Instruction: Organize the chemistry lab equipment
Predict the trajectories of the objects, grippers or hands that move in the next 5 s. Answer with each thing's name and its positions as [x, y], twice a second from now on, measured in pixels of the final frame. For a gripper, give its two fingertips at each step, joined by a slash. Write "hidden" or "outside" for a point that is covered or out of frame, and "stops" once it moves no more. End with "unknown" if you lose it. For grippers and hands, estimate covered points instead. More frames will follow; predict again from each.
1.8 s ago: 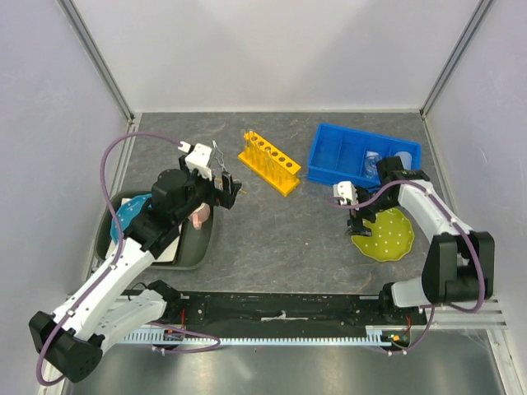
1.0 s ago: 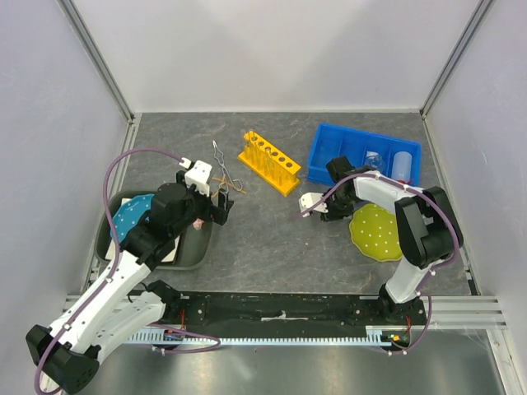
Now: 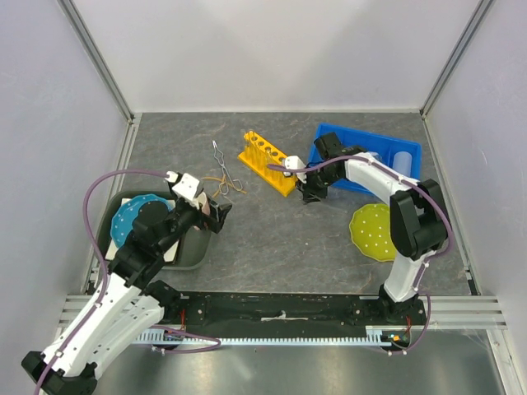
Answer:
clear glass test tube: [308, 198] [308, 202] [303, 205] [301, 204] [300, 205] [292, 215] [289, 234] [291, 248] [291, 253] [286, 244] [286, 228]
robot's left gripper: [205, 188]/[230, 203] [242, 209]/[258, 220] [274, 217]/[287, 220] [298, 212]/[308, 212] [302, 214]/[305, 214] [292, 220]/[294, 220] [288, 248]/[290, 248] [290, 256]/[292, 256] [290, 258]/[291, 258] [269, 226]/[278, 233] [258, 216]/[269, 223]
robot's right gripper: [304, 201]/[304, 198] [290, 183]/[291, 180] [295, 180]/[296, 180] [297, 179]/[299, 180] [298, 179]/[300, 180] [310, 191]/[317, 183] [318, 233]/[309, 202] [306, 252]/[292, 232] [300, 247]/[297, 242] [300, 249]/[297, 243] [293, 238]/[293, 233]

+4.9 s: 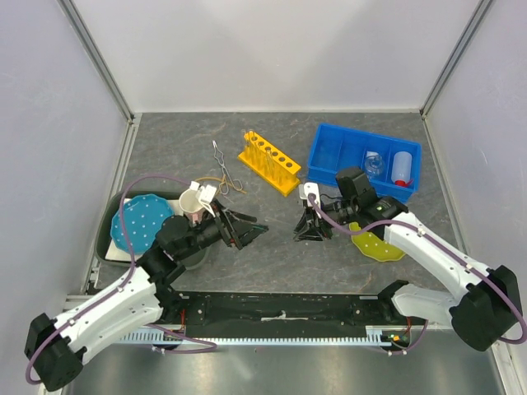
clear glass test tube: [286, 228] [287, 226] [287, 215] [284, 191] [281, 167] [279, 160] [279, 159] [279, 161] [279, 167] stops
robot's left gripper: [256, 218]/[267, 225] [274, 211]/[282, 215] [282, 208]/[284, 209] [271, 198]/[274, 199] [268, 147]/[272, 148] [276, 142]/[280, 143] [277, 146]/[281, 147] [278, 149]/[282, 151] [280, 156]/[285, 158] [274, 146]/[290, 153] [241, 145]/[264, 153]
robot's right gripper: [294, 238]/[293, 232] [292, 234]/[291, 229] [292, 234]/[292, 229] [312, 215]/[320, 192] [341, 196]/[358, 177] stops

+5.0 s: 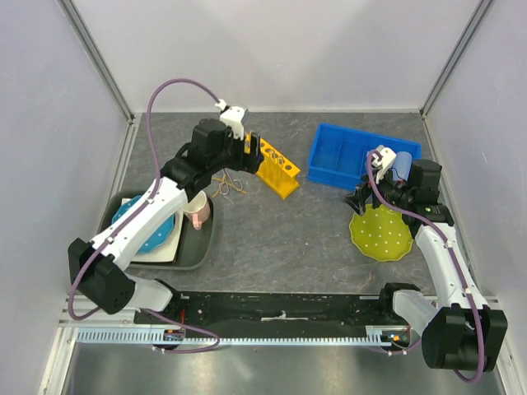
tan rubber tubing: [220, 184] [220, 184] [220, 184] [220, 184] [220, 184] [219, 184] [215, 181] [208, 165] [196, 165] [206, 164] [228, 204]
metal crucible tongs: [226, 170] [226, 170] [226, 170] [226, 170] [226, 170] [226, 170] [223, 169] [214, 161] stops
robot's left gripper: [238, 149]/[262, 156] [219, 169]/[243, 171] [218, 175]/[240, 176] [211, 170]/[227, 166] [206, 180]/[218, 175] [208, 182]/[216, 178] [212, 176]/[212, 176] [205, 150]/[205, 150] [203, 142]/[203, 142] [208, 142]/[208, 142] [229, 190]/[229, 190]
robot's right gripper: [342, 197]/[360, 178] [343, 197]/[360, 178] [343, 197]/[361, 179] [343, 197]/[361, 179] [343, 197]/[361, 179] [343, 197]/[361, 179] [343, 198]/[361, 180] [343, 198]/[361, 180] [343, 198]/[361, 180] [341, 200]/[358, 181] [333, 218]/[336, 190]

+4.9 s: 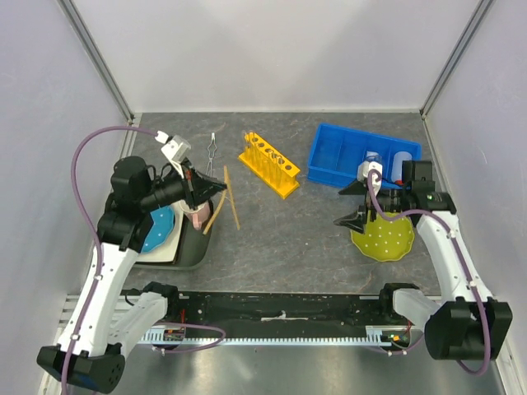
tan rubber tubing: [223, 201] [266, 230] [281, 236] [285, 231] [289, 232] [290, 235] [302, 223] [301, 219] [308, 225] [302, 226] [304, 226]
robot's left gripper: [226, 184]/[226, 184] [263, 228]/[263, 228] [296, 229]/[296, 229] [296, 223]/[296, 223] [296, 223]/[296, 223] [300, 223]/[300, 223] [294, 220]/[296, 225] [289, 202]/[300, 221] [286, 204]/[294, 226] [297, 200]/[308, 217] [305, 203]/[319, 218]
robot's right gripper: [334, 220]/[338, 193] [304, 215]/[302, 185] [293, 213]/[293, 204] [301, 230]/[300, 210] [301, 221]/[301, 202] [297, 214]/[297, 206] [302, 197]/[302, 197] stops

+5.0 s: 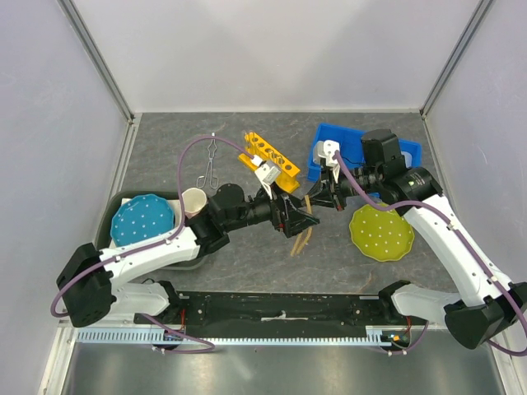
tan rubber tubing: [304, 225] [306, 227] [310, 229] [303, 224] [298, 215] [301, 208] [308, 197] [333, 174] [350, 160] stops
robot's left gripper: [305, 203]/[319, 218] [311, 212]/[317, 221] [315, 221]/[315, 221] [300, 221]/[300, 221] [301, 205]/[301, 205] [303, 194]/[303, 194] [292, 187]/[303, 194] [244, 176]/[266, 189] [224, 197]/[246, 214] [224, 200]/[245, 217] [223, 201]/[244, 218]
robot's right gripper: [302, 201]/[302, 201] [303, 200]/[303, 200] [305, 200]/[305, 197] [309, 213]/[312, 187] [299, 227]/[302, 204] [296, 211]/[298, 203] [300, 203]/[300, 203] [333, 172]/[333, 172] [347, 163]/[347, 163] [350, 168]/[352, 168] [346, 169]/[352, 168]

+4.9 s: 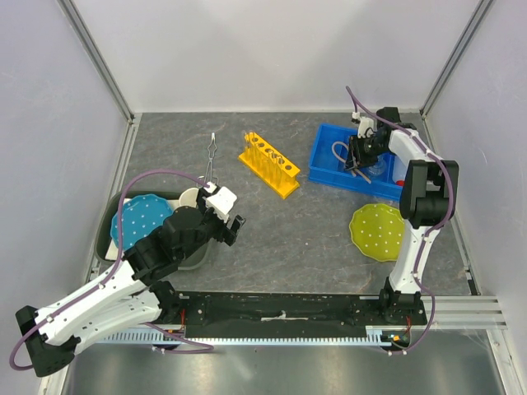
robot's left gripper: [223, 201]/[244, 218] [223, 201]/[243, 218] [223, 202]/[243, 219] [223, 202]/[243, 219] [222, 201]/[243, 218] [218, 199]/[240, 215] [198, 166]/[222, 171] [196, 153]/[216, 149] [203, 148]/[216, 145] [207, 161]/[216, 159] [211, 164]/[216, 164]
robot's right gripper: [346, 169]/[353, 168] [350, 165]/[350, 165] [353, 157]/[354, 157] [351, 165]/[354, 167] [348, 157]/[358, 161] [349, 141]/[362, 142] [345, 169]/[364, 153] [342, 188]/[358, 173] stops

